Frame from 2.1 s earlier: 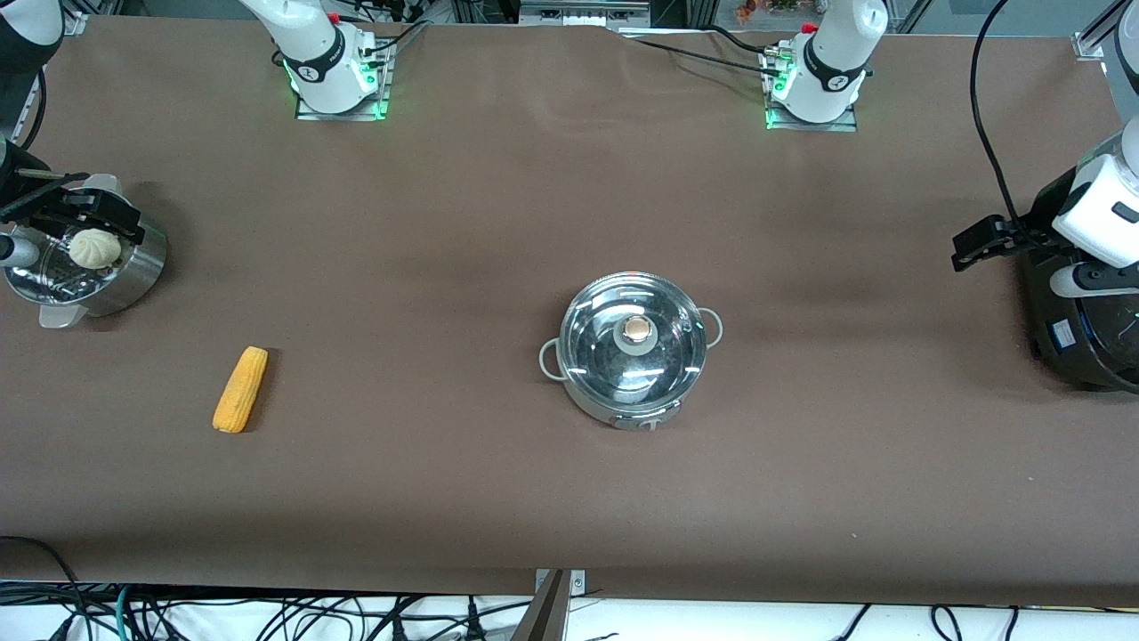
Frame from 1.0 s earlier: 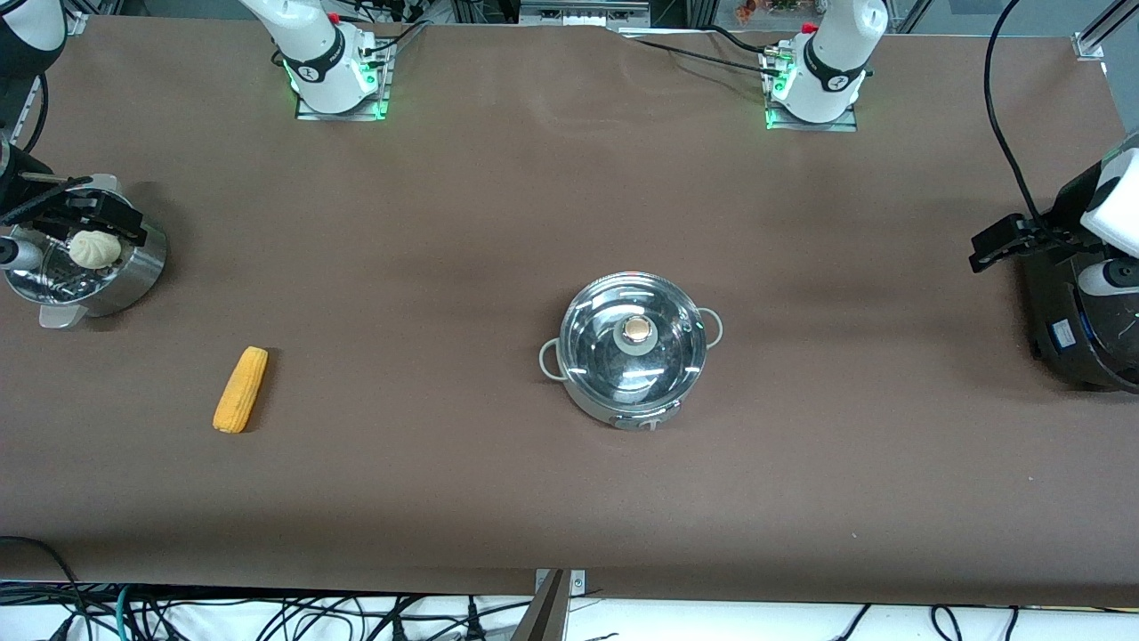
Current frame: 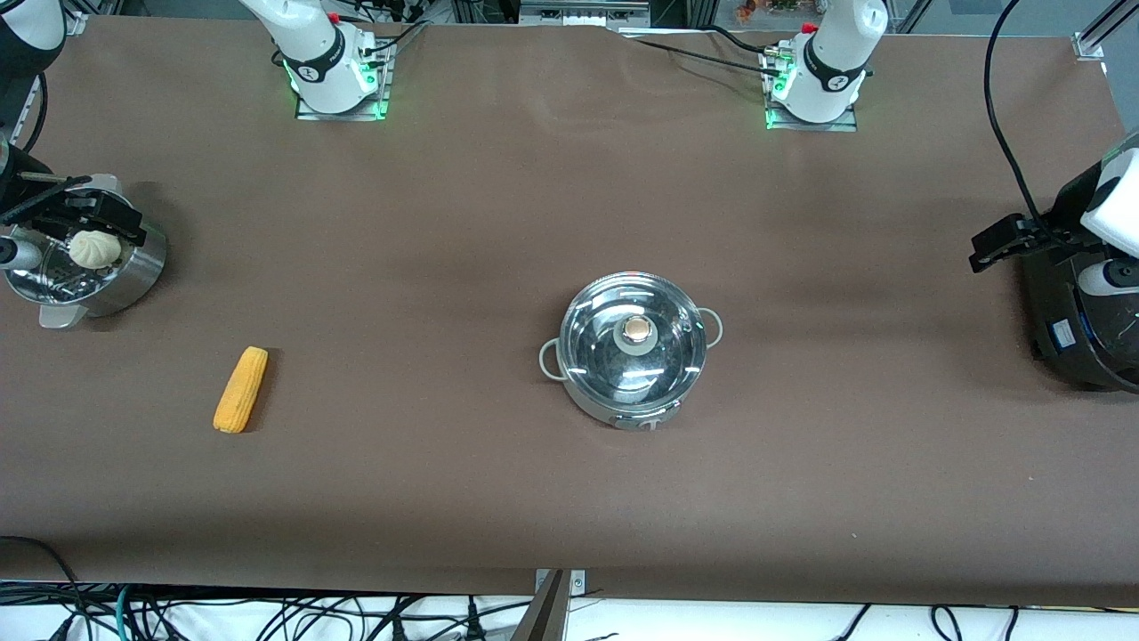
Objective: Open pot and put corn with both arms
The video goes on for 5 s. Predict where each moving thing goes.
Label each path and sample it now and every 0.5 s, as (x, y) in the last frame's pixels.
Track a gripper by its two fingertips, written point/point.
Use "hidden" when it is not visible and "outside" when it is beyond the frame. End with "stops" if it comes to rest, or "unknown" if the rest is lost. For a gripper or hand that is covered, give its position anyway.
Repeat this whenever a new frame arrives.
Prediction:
robot's left gripper: (976, 265)/(1049, 258) (976, 265)/(1049, 258) (976, 265)/(1049, 258) (976, 265)/(1049, 258) (976, 265)/(1049, 258) (956, 269)/(1027, 264) (899, 267)/(966, 262) (739, 279)/(799, 271) (641, 312)/(696, 301) (618, 326)/(670, 316) (609, 329)/(658, 318)
robot's right gripper: (67, 234)/(139, 240) (67, 234)/(138, 240) (67, 234)/(138, 240) (66, 234)/(138, 240) (66, 234)/(138, 240) (76, 242)/(147, 247) (128, 318)/(190, 321) (181, 379)/(234, 381) (205, 405)/(254, 407) (216, 413)/(263, 416) (222, 417)/(266, 420)

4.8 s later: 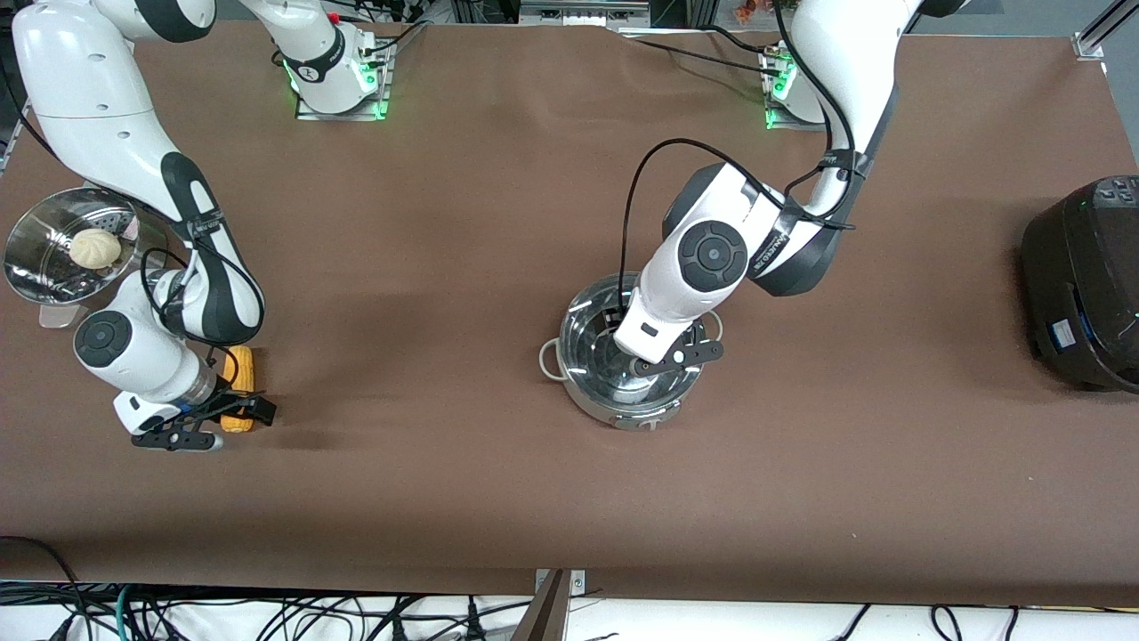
yellow corn cob: (239, 390) (239, 388) (233, 378) (259, 353) (343, 325) (454, 292) (554, 298) (602, 337) (611, 344) (620, 348) (630, 354)
glass pot lid with knob: (632, 338) (632, 338) (632, 338) (633, 337) (681, 333) (796, 354) (896, 334) (876, 345) (858, 356) stops
robot's left gripper: (610, 329)/(660, 318) (617, 331)/(654, 323) (618, 331)/(646, 325) (619, 331)/(647, 325) (663, 316)/(693, 309) (795, 344)/(827, 343) (903, 323)/(934, 324) (874, 330)/(901, 332) (857, 346)/(882, 347) (860, 348)/(899, 349) (926, 324)/(982, 324)
robot's right gripper: (220, 416)/(267, 419) (232, 419)/(257, 420) (236, 411)/(256, 411) (254, 392)/(274, 392) (344, 365)/(365, 366) (456, 330)/(478, 332) (553, 333)/(575, 336) (595, 354)/(617, 357) (606, 372)/(626, 374) (622, 368)/(642, 370) (602, 371)/(653, 372)

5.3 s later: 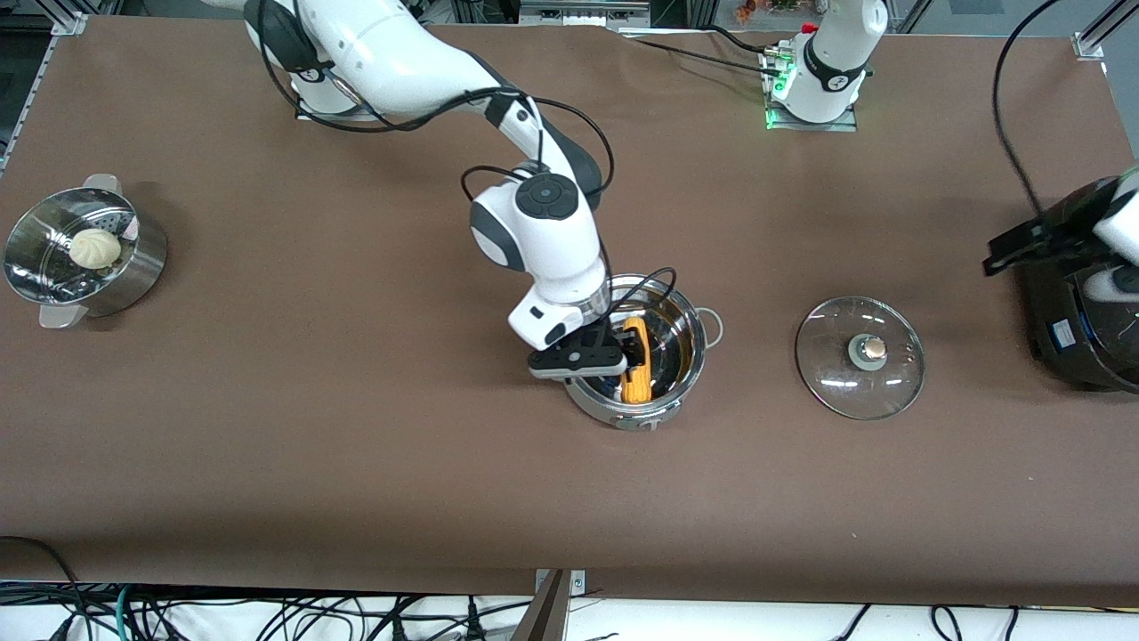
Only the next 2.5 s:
robot's left gripper: (984, 273)/(1052, 274) (1032, 240)/(1109, 241) (988, 244)/(1064, 247) stops
robot's right gripper: (572, 379)/(628, 378) (419, 391)/(485, 386) (295, 389)/(365, 383) (165, 356)/(231, 357) (107, 293)/(174, 294) (65, 237)/(138, 244)

